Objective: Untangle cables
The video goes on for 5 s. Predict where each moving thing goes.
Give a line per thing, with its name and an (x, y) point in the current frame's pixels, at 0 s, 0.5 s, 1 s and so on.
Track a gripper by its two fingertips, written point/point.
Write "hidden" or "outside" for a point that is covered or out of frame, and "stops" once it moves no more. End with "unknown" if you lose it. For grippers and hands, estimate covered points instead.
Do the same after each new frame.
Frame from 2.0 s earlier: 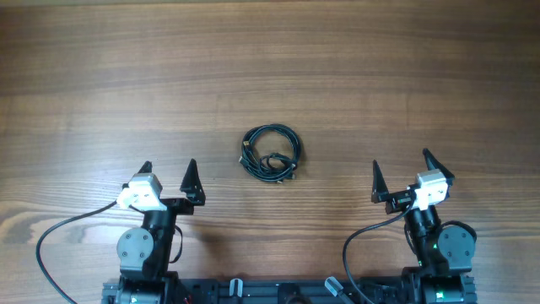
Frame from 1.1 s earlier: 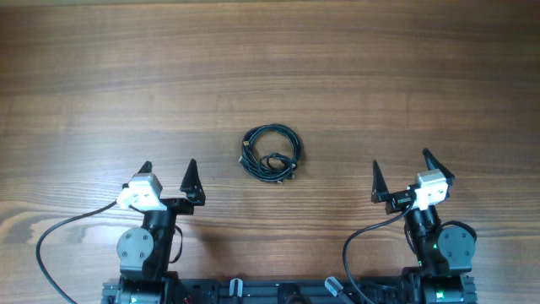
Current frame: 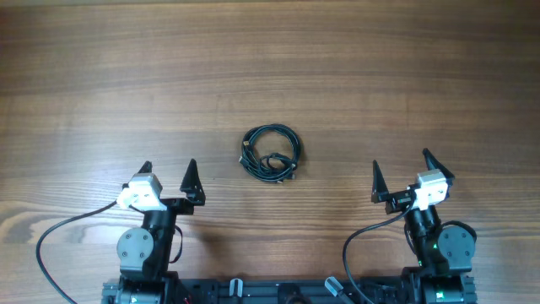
robot's left gripper: (150, 162)/(192, 160) (150, 162)/(192, 160) (156, 161)/(197, 161) (161, 160)/(203, 164) (158, 154)/(200, 154) (182, 142)/(220, 139) (206, 132)/(247, 140) stops
robot's right gripper: (376, 161)/(422, 150) (376, 161)/(422, 150) (376, 161)/(422, 150) (376, 161)/(422, 150) (376, 161)/(422, 150) (376, 161)/(422, 150) (376, 161)/(422, 150) (363, 167)/(404, 149) (348, 151)/(381, 128) (322, 153)/(350, 133) (324, 141)/(355, 128)

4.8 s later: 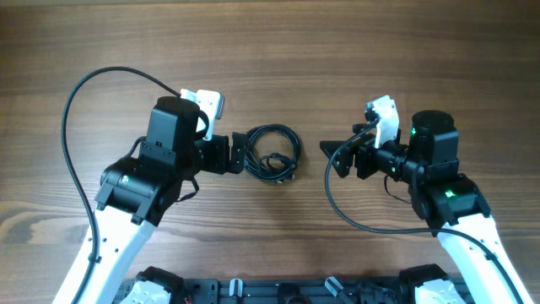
coiled black cable bundle: (271, 153) (271, 153) (271, 153) (271, 153) (271, 153) (271, 153) (271, 152) (275, 144) (289, 129) (298, 122) (300, 122)
robot's right gripper: (322, 143)/(353, 127) (320, 140)/(350, 137) (291, 157)/(316, 140) (287, 164)/(302, 146) (289, 168)/(301, 151) (291, 165)/(299, 153) (290, 163)/(295, 154) (292, 155)/(293, 154) (311, 138)/(312, 137) (320, 124)/(321, 123) (315, 127)/(349, 112)

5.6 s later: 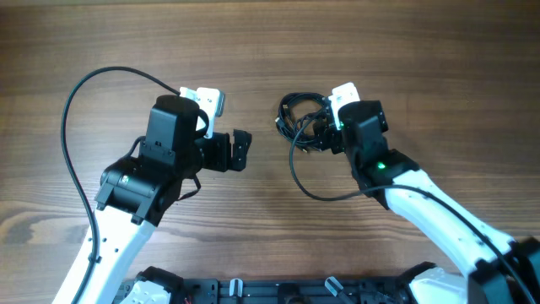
coiled black cable bundle: (303, 122) (303, 122) (303, 122) (303, 122) (303, 122) (297, 124) (290, 126) stops
robot's right gripper: (323, 118)/(362, 103) (307, 118)/(345, 114) (292, 118)/(326, 122) (303, 110)/(338, 116) (291, 105)/(323, 111) (268, 120)/(296, 109) (262, 148)/(282, 128) (268, 142)/(294, 122) (291, 135)/(324, 120) (307, 128)/(321, 122) (303, 126)/(320, 120)

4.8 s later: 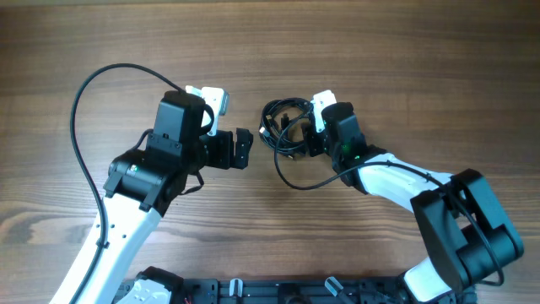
coiled black cable bundle: (288, 127) (289, 127) (290, 122) (308, 131) (312, 138) (301, 136) (302, 140) (317, 138) (310, 123) (305, 116) (300, 113)
robot's right gripper: (303, 125)/(320, 119) (312, 123)/(321, 121) (314, 122)/(315, 122) (331, 116)/(331, 116) (357, 142)/(358, 142) (311, 134)/(311, 133) (326, 151)/(326, 151) (351, 134)/(352, 133) (342, 88)/(342, 88) (331, 113)/(331, 113) (322, 81)/(322, 81)

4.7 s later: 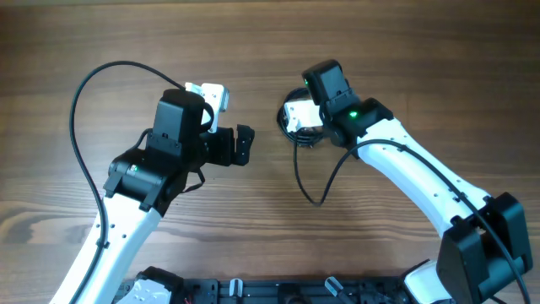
coiled black cable bundle: (305, 117) (297, 111) (292, 116) (289, 118) (289, 118) (289, 118) (289, 118) (289, 118) (288, 118) (288, 119) (307, 139)
robot's right gripper: (332, 95)/(332, 94) (296, 97)/(295, 96) (296, 128)/(298, 86) (293, 116)/(330, 107) (298, 137)/(322, 143) (304, 139)/(327, 146) (301, 137)/(320, 144) (293, 132)/(324, 146) (298, 125)/(331, 142) (301, 133)/(335, 148) (325, 148)/(361, 159)

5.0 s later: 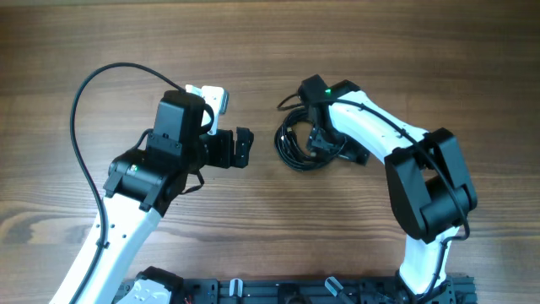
coiled black cable bundle: (307, 139) (298, 138) (297, 139) (296, 131) (291, 113) (285, 111) (283, 109) (288, 107) (293, 104) (292, 106) (288, 108)
robot's left gripper: (209, 129)/(252, 137) (209, 129)/(252, 137) (209, 129)/(252, 137) (209, 129)/(252, 137) (219, 132)/(260, 139) (223, 115)/(264, 120) (215, 116)/(257, 117) (212, 100)/(253, 99) (231, 101)/(270, 102) (240, 101)/(262, 102) (246, 101)/(256, 102)
robot's right gripper: (325, 148)/(361, 159) (298, 132)/(332, 145) (316, 145)/(330, 150) (323, 146)/(325, 146) (318, 104)/(320, 105) (316, 93)/(319, 92) (307, 91)/(310, 90) (324, 90)/(327, 89) (323, 90)/(326, 89) (315, 94)/(318, 93) (312, 96)/(315, 95)

